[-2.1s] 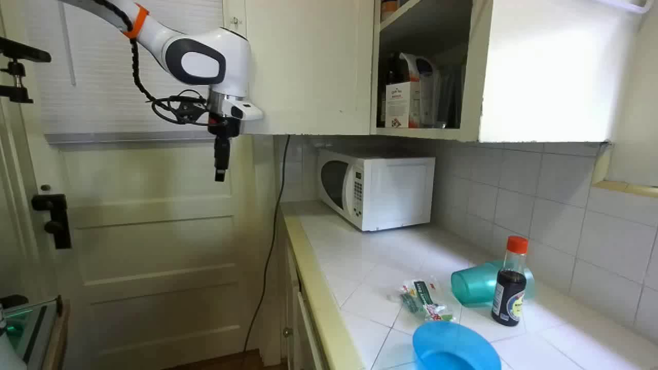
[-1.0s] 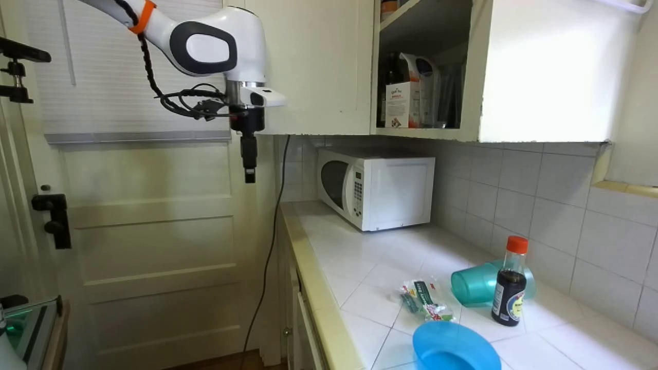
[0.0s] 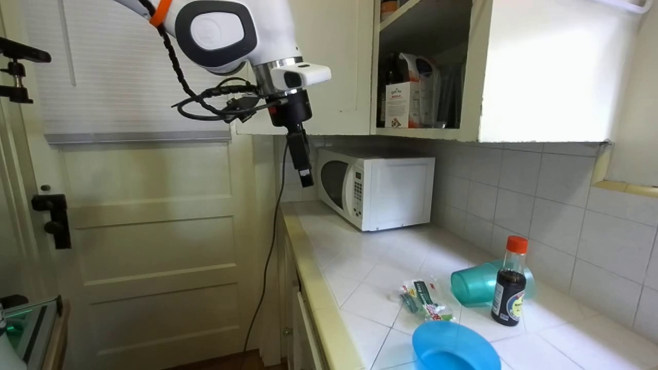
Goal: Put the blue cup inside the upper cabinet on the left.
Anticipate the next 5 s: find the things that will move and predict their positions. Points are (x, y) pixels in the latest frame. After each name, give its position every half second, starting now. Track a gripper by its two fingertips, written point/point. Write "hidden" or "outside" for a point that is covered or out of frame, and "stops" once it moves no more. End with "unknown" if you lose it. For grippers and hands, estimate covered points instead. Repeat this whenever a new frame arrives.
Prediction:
gripper: (310, 186)/(307, 172) (377, 182)/(372, 166) (460, 222)/(451, 203) (443, 248)/(436, 232) (441, 250)/(429, 235) (446, 266)/(427, 250) (468, 263)/(447, 248) (474, 272)/(453, 255) (478, 270)/(456, 254) (484, 273)/(459, 258) (489, 279)/(464, 263)

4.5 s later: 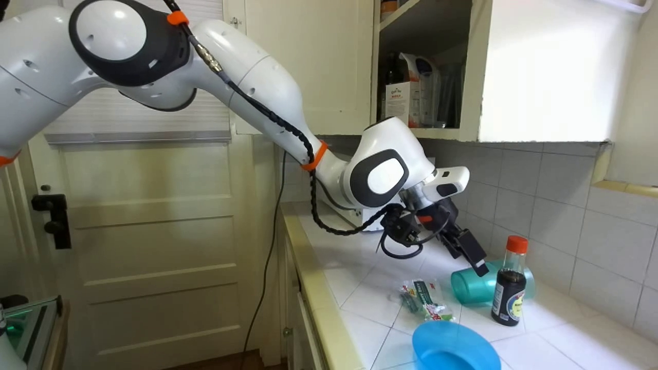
translucent teal plastic cup: (492, 285) (492, 285) (492, 285) (492, 284) (491, 283) (483, 275) (474, 267) (462, 257) (442, 243) (416, 221) (388, 197)
gripper: (484, 273)/(459, 257) (489, 279)/(464, 262) (490, 283)/(466, 265) (492, 287)/(469, 268) (492, 295)/(470, 276) (489, 293)/(470, 277) (476, 282)/(458, 267) (464, 275)/(446, 261) (440, 256)/(423, 245) (404, 246)/(389, 235) (372, 231)/(358, 223)

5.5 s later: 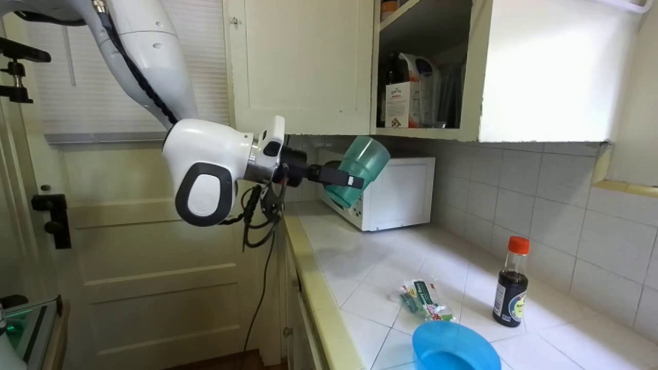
translucent teal plastic cup: (358, 171) (377, 118) (399, 77) (404, 80) (415, 75) (426, 70) (429, 81) (431, 83) (435, 86) (441, 90) (444, 93)
gripper: (361, 184)/(347, 183) (384, 129)/(369, 133) (406, 95)/(388, 100) (411, 92)/(392, 98) (427, 76)/(406, 85) (437, 77)/(417, 87) (439, 88)/(419, 96) (440, 90)/(420, 97) (445, 93)/(424, 99) (455, 96)/(434, 102) (455, 102)/(434, 107)

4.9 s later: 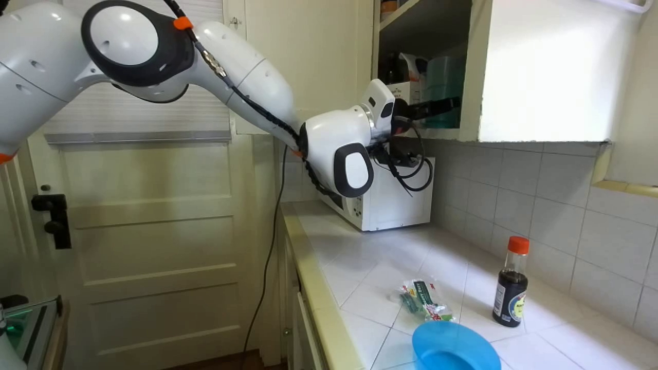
gripper: (456, 102)/(434, 107) (450, 102)/(429, 107) (447, 102)/(426, 108) (444, 102)/(424, 108) (445, 102)/(424, 107) (448, 102)/(428, 107) (449, 103)/(425, 108) (448, 103)/(424, 108) (445, 101)/(421, 106) (445, 99)/(422, 104) (446, 99)/(426, 103)

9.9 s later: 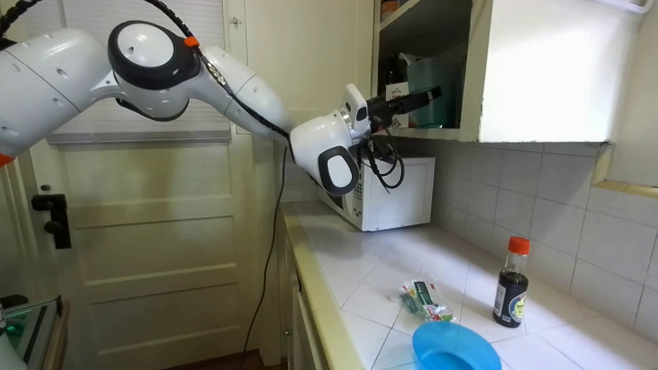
translucent teal plastic cup: (431, 94) (437, 93) (443, 94) (445, 94) (444, 95) (442, 96) stops
gripper: (439, 90)/(420, 95) (449, 91)/(428, 92) (454, 94)/(430, 92) (458, 94)/(433, 90) (455, 95)/(430, 93) (453, 95)/(427, 94) (450, 110)/(425, 107) (444, 115)/(420, 114) (442, 111)/(419, 111) (440, 104)/(420, 105) (431, 101)/(415, 102)

